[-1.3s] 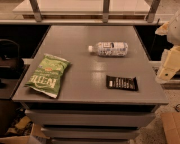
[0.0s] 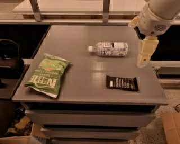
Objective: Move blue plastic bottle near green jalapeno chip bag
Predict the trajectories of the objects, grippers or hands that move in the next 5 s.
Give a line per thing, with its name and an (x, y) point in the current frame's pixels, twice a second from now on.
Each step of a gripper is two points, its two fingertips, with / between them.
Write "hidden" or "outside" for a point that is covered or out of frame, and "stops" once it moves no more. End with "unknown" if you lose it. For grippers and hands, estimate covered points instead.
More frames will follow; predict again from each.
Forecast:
clear plastic bottle with blue-white label: (109, 49) (109, 49) (109, 49) (109, 49) (109, 49) (109, 50) (109, 50) (108, 46) (108, 43) (104, 41) (93, 37)
robot gripper with cream fingers: (141, 66)/(129, 26) (133, 62)/(119, 25) (126, 60)/(110, 28) (121, 62)/(107, 33) (117, 63)/(106, 39) (113, 63)/(106, 45) (111, 59)/(106, 45) (111, 53)/(106, 40) (110, 50)/(105, 37) (106, 49)/(101, 35) (95, 45)/(90, 32)

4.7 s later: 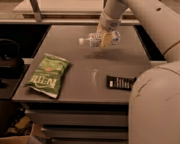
clear plastic bottle with blue-white label: (100, 39) (89, 37) (76, 39) (70, 41) (64, 44) (60, 45) (60, 45) (60, 45) (59, 45) (60, 45) (60, 47)
robot gripper with cream fingers: (103, 47)/(98, 34) (91, 45)/(86, 32) (80, 47)/(74, 34) (74, 49)/(68, 36) (68, 51)/(63, 38) (64, 53)/(59, 40) (64, 53)/(59, 40) (64, 53)/(59, 40) (67, 55)/(56, 37) (69, 56)/(54, 33) (69, 55)/(53, 31)

